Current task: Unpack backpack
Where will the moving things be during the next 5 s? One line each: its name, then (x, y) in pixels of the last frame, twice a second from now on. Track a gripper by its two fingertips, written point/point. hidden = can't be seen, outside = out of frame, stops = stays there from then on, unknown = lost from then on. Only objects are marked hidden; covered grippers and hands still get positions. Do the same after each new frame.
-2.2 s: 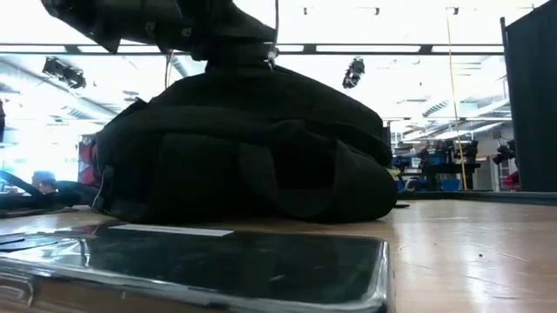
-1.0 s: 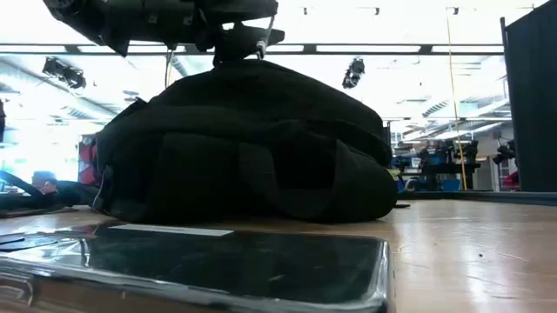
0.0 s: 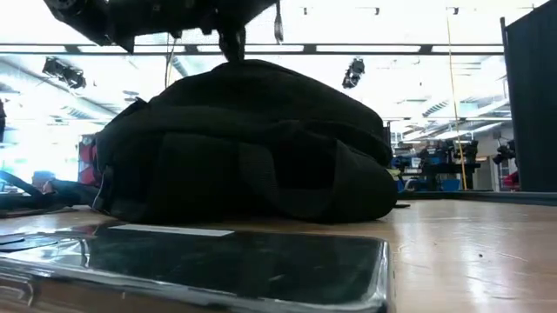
black USB cable: (278, 20) (272, 13) (265, 7) (259, 4) (244, 6) (172, 9) (162, 21) (171, 3) hidden hidden hidden
left gripper: (280, 0)/(280, 0) outside outside outside outside outside outside (249, 0)/(249, 0) outside outside outside

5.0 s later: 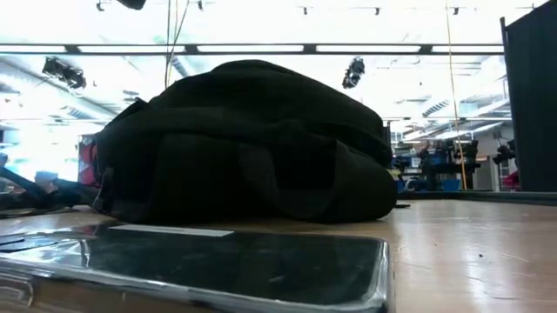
black USB cable: hidden (170, 4) (132, 30) (177, 37) (183, 28) (189, 19) (201, 14) (217, 11) (233, 9) hidden hidden
right gripper: outside outside outside (228, 17)/(230, 29) (228, 10)/(229, 27) (228, 3)/(229, 26) (228, 6)/(229, 28) (228, 17)/(230, 32) (228, 28)/(231, 36) (226, 6)/(229, 16) (239, 0)/(241, 0)

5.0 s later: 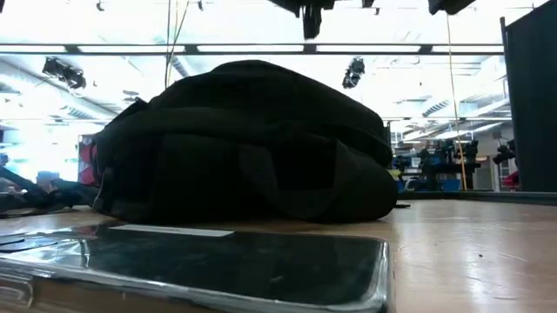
black backpack: (245, 146) (245, 146) (247, 150) (258, 146) (280, 124) (273, 120) (262, 121) stops
left gripper: outside (199, 39)/(201, 30) (208, 85)/(219, 74) (218, 106)/(228, 98) outside outside outside outside outside outside outside
right gripper: (239, 0)/(241, 0) outside outside outside (283, 43)/(278, 30) (283, 57)/(274, 42) (297, 93)/(281, 78) (285, 85)/(273, 69) (273, 53)/(265, 40) (270, 0)/(265, 0) (278, 137)/(287, 117)

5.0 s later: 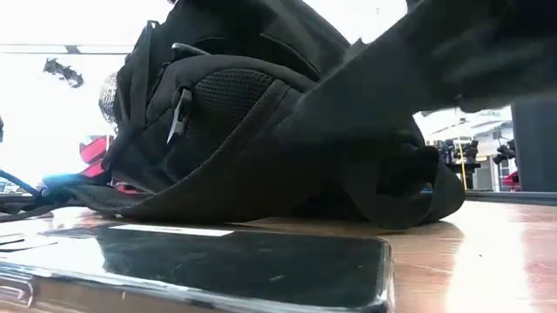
black backpack: (259, 122) (256, 122) (254, 122) (250, 122) (247, 123) stops
smartphone in clear case: (187, 269) (206, 263) (264, 246) (277, 241) (280, 237) (270, 252) (257, 272) (262, 277) (279, 272) (296, 267) (337, 256)
right gripper: (278, 137)/(287, 117) (267, 252)/(254, 204) (342, 212)/(322, 191) (358, 237)/(341, 218) (373, 251)/(357, 227) (360, 188)/(350, 158) (340, 106)/(338, 70) (351, 111)/(346, 78) (382, 175)/(367, 150) (413, 238)/(387, 223) (430, 230)/(375, 219)

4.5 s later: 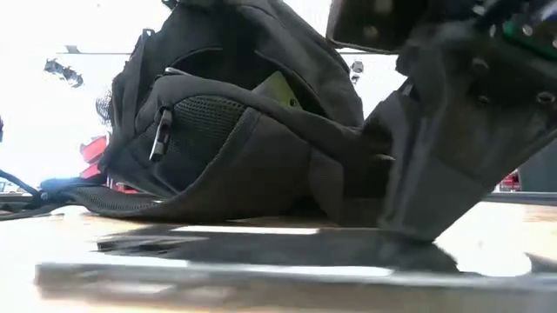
black backpack: (245, 123) (244, 123) (244, 123) (244, 123) (244, 123) (244, 123) (244, 123) (241, 124) (237, 126) (233, 127) (231, 127)
smartphone in clear case: (296, 267) (337, 256) (372, 247) (383, 243) (390, 243) (367, 182) hidden hidden hidden hidden hidden
right gripper: (413, 238)/(387, 223) (430, 230)/(375, 219) (445, 232)/(369, 218) (453, 275)/(389, 231) (464, 274)/(394, 231) (449, 191)/(383, 177) outside outside outside (319, 52)/(304, 40) (424, 126)/(404, 111)

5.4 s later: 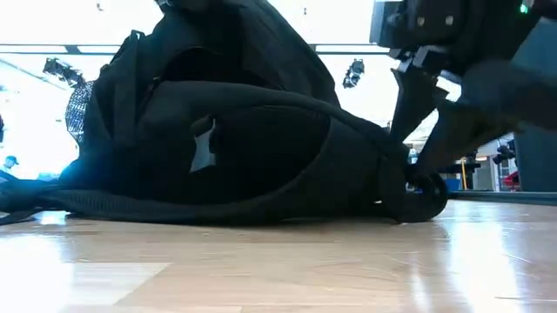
black backpack: (230, 128) (219, 124) (213, 119) (220, 100) (216, 96) (210, 96) (206, 96) (235, 106) (300, 126) stops
left gripper: (193, 7)/(200, 3) (191, 11)/(198, 8) (187, 18)/(194, 14) outside outside outside outside outside outside outside outside
right gripper: (413, 176)/(392, 146) (372, 161)/(359, 139) (361, 108)/(352, 97) outside outside outside outside outside outside outside outside

